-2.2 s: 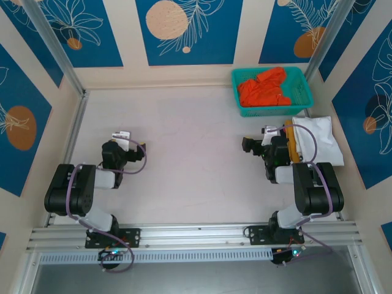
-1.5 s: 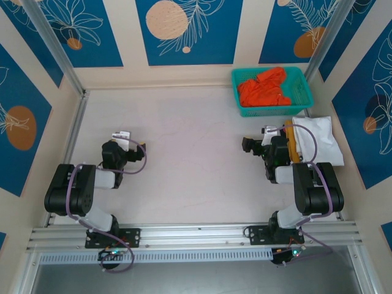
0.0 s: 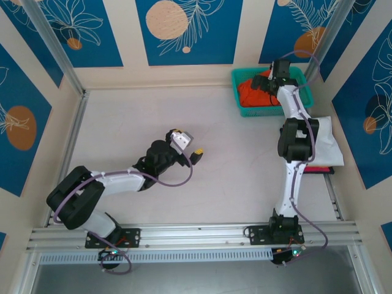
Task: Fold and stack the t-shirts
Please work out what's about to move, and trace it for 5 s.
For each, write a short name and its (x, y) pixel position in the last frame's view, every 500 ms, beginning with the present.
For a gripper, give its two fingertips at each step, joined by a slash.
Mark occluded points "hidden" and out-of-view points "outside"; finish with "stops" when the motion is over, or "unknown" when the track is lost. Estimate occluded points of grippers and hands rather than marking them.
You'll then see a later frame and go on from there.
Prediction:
orange t-shirt: (264, 89) (264, 90) (262, 91) (259, 89) (232, 63) (212, 79) (195, 106) (184, 127) (193, 122) (202, 118) (209, 116)
robot's left gripper: (185, 133)/(201, 148) (185, 133)/(202, 148) (185, 134)/(202, 149) (185, 132)/(202, 147) (180, 130)/(198, 143) (164, 129)/(185, 141) (135, 140)/(157, 139) (133, 143)/(146, 136) (148, 136)/(150, 135) (147, 128)/(147, 128) (119, 85)/(120, 84)
robot's right gripper: (255, 84)/(274, 89) (252, 94)/(269, 95) (256, 102)/(257, 102) (260, 77)/(261, 77) (242, 38)/(243, 38) (199, 64)/(200, 64) (199, 111)/(214, 107) (191, 136)/(205, 133) (208, 139)/(217, 141) (214, 127)/(214, 127) (230, 79)/(231, 79)

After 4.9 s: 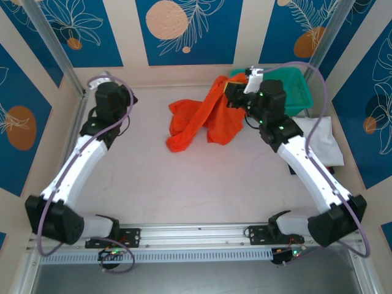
orange t-shirt: (209, 115) (213, 122) (218, 130) (220, 129) (214, 114) (204, 129) (179, 92) (177, 84) (173, 120) stops
robot's left gripper: (125, 88)/(125, 88) (142, 129)/(157, 122) (179, 158)/(190, 149) (191, 147)/(191, 147) (149, 93)/(149, 93) (130, 81)/(130, 81) (113, 56)/(113, 56) (100, 94)/(100, 94) (108, 165)/(124, 150) (114, 153)/(129, 139) (112, 153)/(126, 138)
robot's right gripper: (226, 84)/(227, 84) (238, 92)/(238, 92) (246, 98)/(247, 98) (249, 98)/(250, 98) (256, 84)/(257, 84) (254, 72)/(255, 72) (223, 40)/(224, 39) (225, 88)/(226, 87) (215, 138)/(232, 139) (202, 123)/(212, 124) (204, 125)/(205, 125)

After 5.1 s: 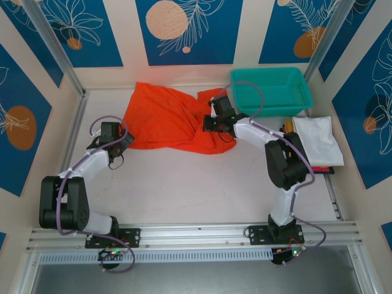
orange t-shirt: (175, 121) (176, 123) (177, 126) (177, 126) (177, 126) (178, 128) (179, 132) (179, 133) stops
robot's right gripper: (205, 124)/(205, 124) (190, 159)/(197, 158) (205, 132)/(218, 134) (189, 140)/(200, 139) (193, 155)/(196, 153) (201, 159)/(201, 158) (218, 186)/(220, 185) (224, 164)/(235, 167) (217, 174)/(227, 176) (221, 174)/(222, 174) (227, 175)/(227, 175)

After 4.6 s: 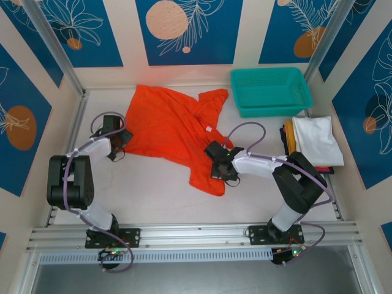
robot's left gripper: (114, 151)/(126, 137) (118, 154)/(125, 143) (114, 157)/(120, 148) (115, 157)/(117, 153) (116, 149)/(116, 149) (113, 155)/(118, 147) (115, 155)/(118, 149) (118, 150)/(118, 150) (111, 152)/(111, 152) (104, 147)/(104, 147) (101, 150)/(101, 150)
robot's right gripper: (222, 174)/(223, 174) (227, 175)/(227, 175) (226, 175)/(227, 175) (226, 175)/(227, 175) (226, 174)/(226, 174) (226, 174)/(227, 174) (226, 174)/(226, 174) (225, 175)/(226, 175) (231, 172)/(232, 172) (242, 153)/(243, 153) (243, 161)/(243, 161)

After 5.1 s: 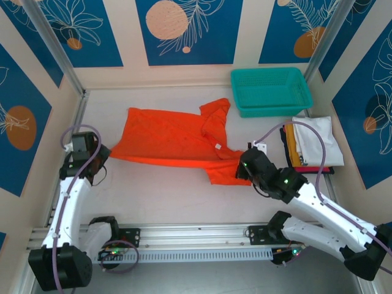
orange t-shirt: (184, 141) (182, 135) (167, 83) (170, 89) (173, 95) (176, 104) (177, 119) (178, 135) (179, 147) stops
robot's left gripper: (101, 153)/(101, 153) (111, 128)/(111, 128) (100, 52)/(100, 52) (80, 49)/(80, 49) (75, 48)/(75, 48) (90, 45)/(90, 45) (64, 37)/(64, 37) (105, 152)/(105, 152) (108, 171)/(108, 170) (94, 173)/(108, 155) (118, 153)/(131, 139)
robot's right gripper: (243, 162)/(243, 162) (230, 119)/(230, 119) (221, 39)/(222, 39) (231, 36)/(231, 36) (232, 30)/(233, 30) (216, 21)/(217, 21) (235, 14)/(236, 14) (230, 156)/(230, 156) (231, 180)/(232, 180) (229, 168)/(245, 174) (213, 139)/(223, 141)

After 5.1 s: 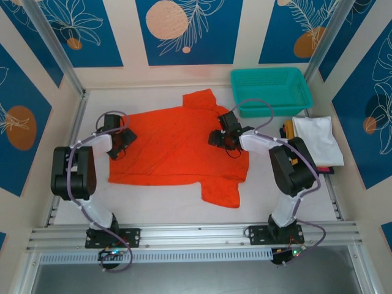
orange t-shirt: (180, 148) (177, 143) stops
robot's left gripper: (119, 151)/(132, 138) (115, 141)/(128, 128) (112, 141)/(126, 126) (99, 163)/(104, 154) (103, 165)/(105, 160) (105, 168)/(107, 163) (106, 167)/(106, 167) (106, 174)/(106, 174) stops
robot's right gripper: (212, 140)/(222, 142) (207, 133)/(217, 136) (202, 130)/(216, 133) (202, 142)/(216, 142) (201, 143)/(215, 143) (201, 144)/(215, 143) (202, 143)/(216, 143) (227, 164)/(238, 168) (227, 173)/(233, 178) (226, 174)/(230, 179) (228, 177)/(228, 178)

